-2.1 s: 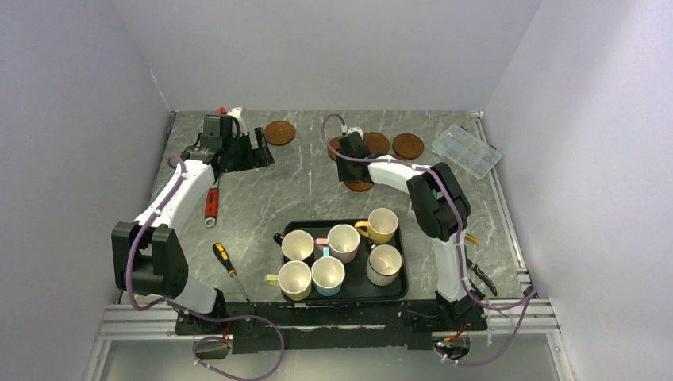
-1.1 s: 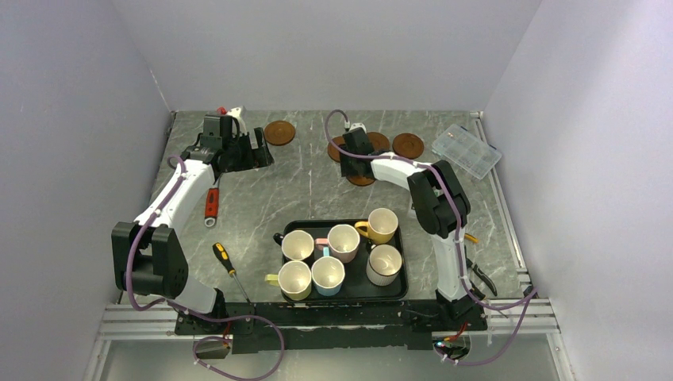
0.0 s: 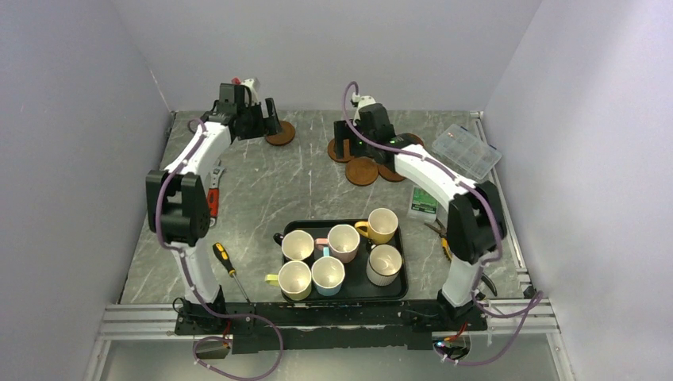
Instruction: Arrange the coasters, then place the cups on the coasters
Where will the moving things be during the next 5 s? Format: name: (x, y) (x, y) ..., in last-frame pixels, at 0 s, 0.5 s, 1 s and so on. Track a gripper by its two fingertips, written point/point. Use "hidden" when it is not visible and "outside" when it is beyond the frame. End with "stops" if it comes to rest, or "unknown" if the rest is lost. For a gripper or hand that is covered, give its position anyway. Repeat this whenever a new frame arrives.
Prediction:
brown round coaster: (280, 133) (280, 133) (280, 133) (280, 133) (293, 152) (307, 173) (315, 189) (316, 188) (316, 188) (316, 189) (328, 195)
robot's left gripper: (260, 135)/(283, 131) (273, 139)/(293, 136) (279, 134)/(298, 132) (282, 134)/(301, 135) (293, 154)/(310, 155) (311, 176)/(329, 178) (317, 172)/(337, 175) (249, 157)/(274, 152) (235, 161)/(262, 158) stops
robot's right gripper: (335, 149)/(360, 145) (351, 156)/(379, 152) (354, 163)/(381, 159) (353, 163)/(381, 160) (354, 171)/(380, 168) (358, 174)/(384, 171) (354, 174)/(380, 172) (327, 182)/(351, 177) (318, 184)/(337, 179) (321, 186)/(333, 182) (337, 197)/(348, 194)

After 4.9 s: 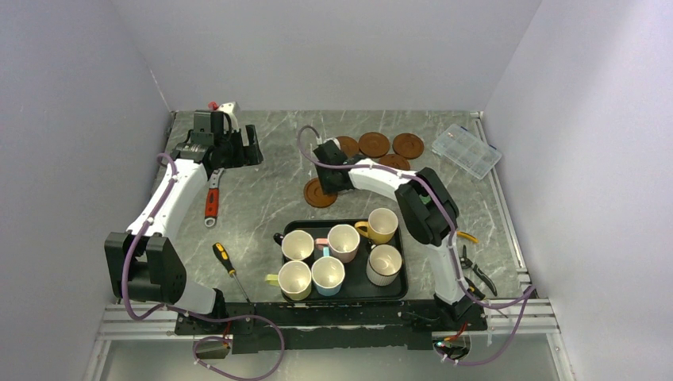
brown round coaster: (321, 193) (348, 200) (369, 198) (382, 195) stops
robot's left gripper: (235, 161)/(262, 158) (236, 162)/(263, 158) (237, 163)/(263, 160) (237, 163)/(263, 160) (237, 164)/(263, 161) (237, 164)/(263, 161) (237, 165)/(264, 162) (265, 169)/(290, 171) (272, 170)/(297, 173) (269, 169)/(295, 172) (267, 169)/(293, 172)
robot's right gripper: (328, 191)/(338, 188) (353, 200)/(363, 198) (381, 199)/(391, 199) (390, 194)/(400, 195) (392, 193)/(402, 193) (384, 192)/(403, 193) (385, 166)/(412, 167) (381, 203)/(406, 199) (385, 221)/(404, 216) (387, 218)/(396, 215) (393, 218)/(395, 218)

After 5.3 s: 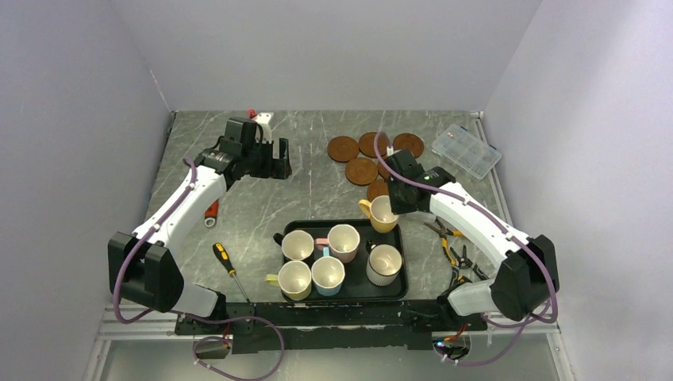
yellow mug: (383, 214) (392, 177) (404, 148) (413, 139) (412, 136) stops
robot's left gripper: (264, 169)/(291, 171) (243, 161)/(270, 157) stops
robot's right gripper: (397, 210)/(400, 209) (407, 173)/(410, 173) (416, 147)/(418, 147) (427, 136)/(429, 136) (425, 134)/(427, 134) (423, 132)/(425, 132) (422, 135)/(424, 135) (422, 133)/(424, 134) stops

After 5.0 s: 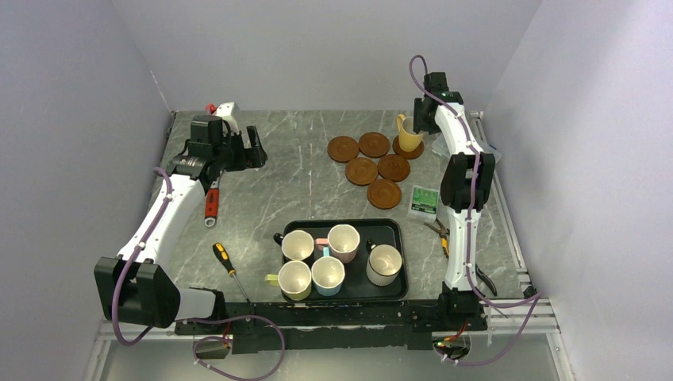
white mug with black rim and handle: (384, 264) (384, 264) (384, 264) (384, 264) (384, 264) (384, 264) (385, 264) (386, 253) (386, 216) (384, 182) (379, 150)
robot's right gripper: (418, 133)/(430, 133) (418, 126)/(431, 127) (425, 116)/(441, 118) (392, 187)/(412, 188) (394, 235)/(412, 237) (395, 254)/(410, 257) (399, 264)/(406, 265) (405, 256)/(408, 256) (402, 217)/(405, 217) (404, 181)/(406, 181) (394, 149)/(396, 149)

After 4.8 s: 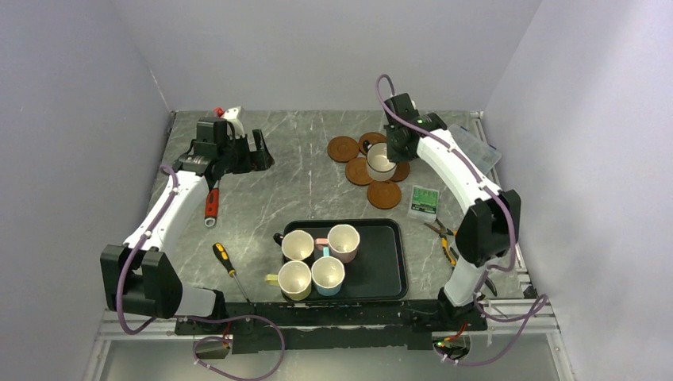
white mug with black rim and handle: (381, 161) (378, 138) (379, 131) stops
robot's right gripper: (396, 160)/(398, 160) (391, 134)/(394, 134) (392, 130)/(394, 130) (387, 132)/(389, 132) (389, 131)/(391, 131) (391, 132)/(393, 132) (389, 132)/(392, 132) (385, 126)/(393, 126) (383, 125)/(393, 125) (384, 108)/(397, 107) (354, 181)/(372, 172)

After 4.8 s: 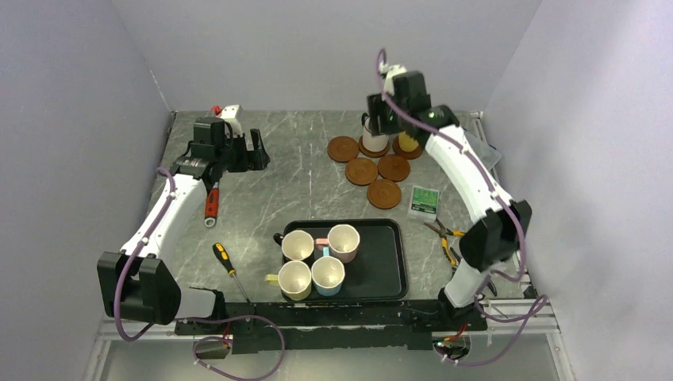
pink mug: (342, 242) (342, 242) (342, 242) (340, 241) (347, 235) (357, 216) (357, 161) (347, 136) stops
robot's right gripper: (370, 127)/(388, 123) (352, 221)/(370, 209) (347, 231)/(359, 221) (344, 231)/(348, 228) (358, 226)/(360, 224) (369, 206)/(371, 205) (369, 147)/(371, 146) (357, 125)/(359, 125) (353, 135)/(355, 134) stops

